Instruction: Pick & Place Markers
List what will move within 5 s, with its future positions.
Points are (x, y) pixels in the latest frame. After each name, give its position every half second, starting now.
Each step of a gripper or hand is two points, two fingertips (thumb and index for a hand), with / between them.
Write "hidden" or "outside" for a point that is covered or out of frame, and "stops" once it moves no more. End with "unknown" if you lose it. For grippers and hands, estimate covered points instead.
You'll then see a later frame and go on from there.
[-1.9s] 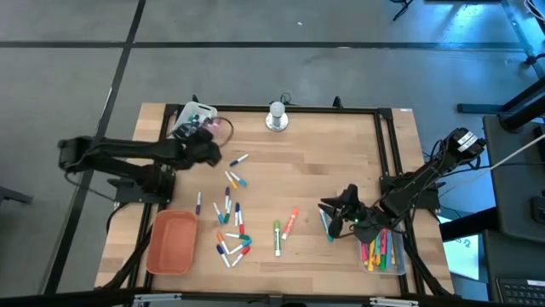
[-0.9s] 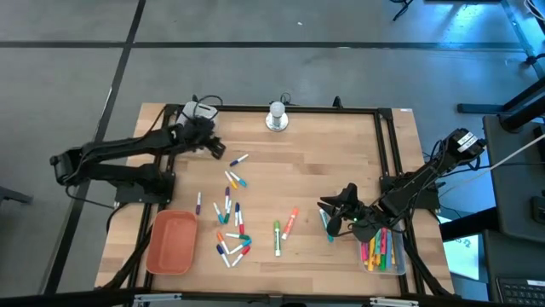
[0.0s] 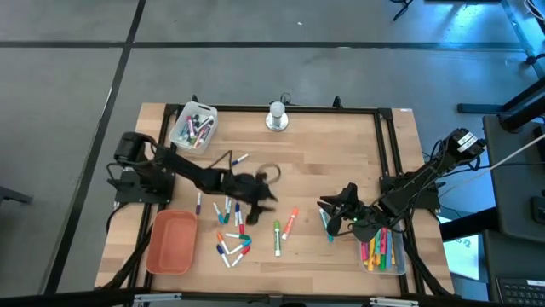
green-capped marker: (277, 238) (276, 237) (275, 236) (266, 229) hidden hidden hidden hidden (202, 115) stops
robot's left gripper: (279, 203)/(277, 212) (283, 238)/(276, 245) (280, 230)/(274, 237) (269, 229)/(267, 231) (244, 181)/(243, 184) (190, 126)/(193, 128) (183, 120)/(189, 124) (226, 133)/(230, 137) (276, 179)/(278, 183) (292, 210)/(291, 216) (295, 205)/(297, 212)

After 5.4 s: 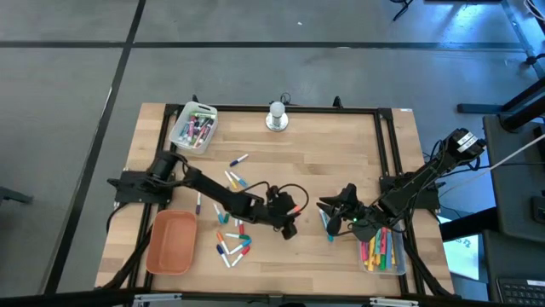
large orange marker: (291, 220) (290, 220) (290, 220) (290, 221) (290, 221) (287, 223) (284, 220) hidden hidden hidden (193, 130)
robot's left gripper: (297, 206)/(301, 213) (291, 202)/(296, 208) (287, 203)/(290, 209) (289, 204)/(291, 208) (297, 208)/(301, 217) (297, 218)/(299, 227) (287, 214)/(288, 218) (247, 153)/(248, 156) (200, 112)/(203, 115) (211, 120)/(217, 123) (269, 161)/(270, 169)

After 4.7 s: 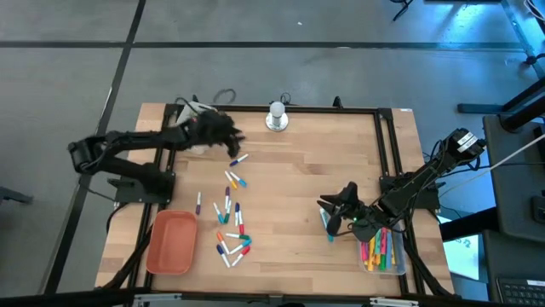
large teal marker: (326, 225) (326, 225) (326, 225) (324, 225) (306, 217) (271, 193) (241, 167) (222, 147) (204, 133) (190, 125) hidden
robot's left gripper: (243, 133)/(247, 138) (290, 182)/(289, 191) (324, 213)/(319, 221) (323, 218)/(318, 225) (304, 215)/(304, 218) (264, 189)/(264, 193) (233, 168)/(234, 172) (215, 151)/(218, 153) (198, 137)/(201, 139) (185, 132)/(190, 134) (192, 132)/(198, 135)
robot's right gripper: (317, 201)/(320, 197) (322, 187)/(325, 183) (321, 189)/(324, 184) (321, 190)/(324, 186) (320, 192)/(323, 188) (317, 198)/(320, 193) stops

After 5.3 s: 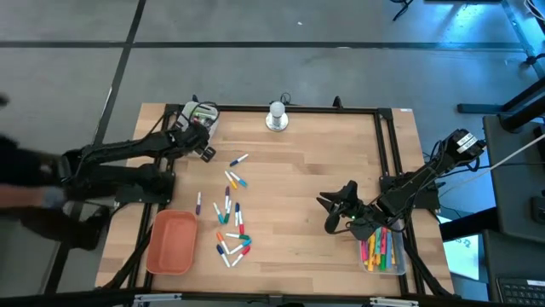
small navy-capped marker: (239, 159) (239, 159) (239, 159) (239, 159) (234, 164) (229, 169) hidden (168, 223) hidden (177, 239) (167, 246)
salmon plastic tray: (172, 242) (172, 242) (172, 242) (172, 242) (172, 242) (172, 242) (172, 247) (171, 258) stops
gloved hand on the left: (60, 192)/(64, 200) (128, 112)/(130, 120) (173, 60)/(171, 69) (208, 37)/(204, 44) outside outside outside outside outside outside outside
robot's left gripper: (200, 135)/(205, 139) (228, 145)/(230, 148) (229, 151)/(233, 155) (237, 158)/(240, 163) (238, 163)/(239, 164) (233, 163)/(234, 164) (193, 207)/(194, 209) (165, 223)/(166, 225) (161, 217)/(162, 219) (172, 240)/(172, 243) (160, 241)/(161, 248)

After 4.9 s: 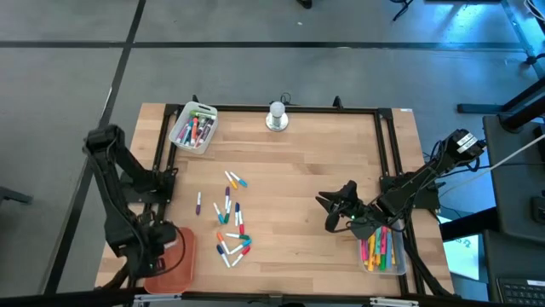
robot's left gripper: (160, 243)/(161, 249) (176, 221)/(178, 231) (199, 200)/(205, 207) (192, 202)/(198, 208) (192, 199)/(198, 203) (188, 199)/(195, 203) (194, 197)/(201, 200) (202, 202)/(207, 206) (202, 205)/(202, 205) (182, 233)/(182, 233) (181, 236)/(181, 237)

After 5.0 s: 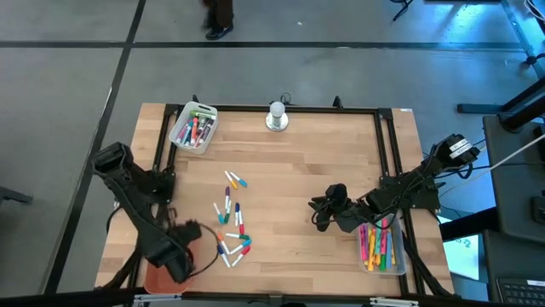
small navy-capped marker: hidden (167, 248) (167, 248) (167, 248) (167, 248) (167, 248) (169, 253) (178, 276) (176, 287) stops
small light-blue-capped marker: (238, 179) (238, 179) hidden hidden hidden hidden hidden (202, 232) hidden (196, 229) (192, 243)
gloved hand on the right: outside outside (162, 30)/(169, 37) (84, 92)/(90, 106) (15, 178)/(17, 199) outside outside outside outside outside outside
robot's left gripper: (181, 236)/(181, 237) (226, 177)/(228, 180) (252, 178)/(251, 183) (242, 179)/(240, 187) (243, 177)/(243, 179) (245, 186)/(246, 188) (212, 223)/(213, 225) (207, 243)/(207, 245) (188, 216)/(189, 217) (198, 230)/(199, 233) (191, 242)/(192, 246)
robot's right gripper: (308, 203)/(311, 199) (307, 198)/(310, 194) (306, 201)/(309, 197) (306, 201)/(309, 196) (306, 198)/(308, 194) (306, 200)/(309, 196) (306, 203)/(309, 199) (304, 200)/(307, 196) (304, 200)/(307, 196) (302, 178)/(305, 175) (301, 180)/(305, 177)

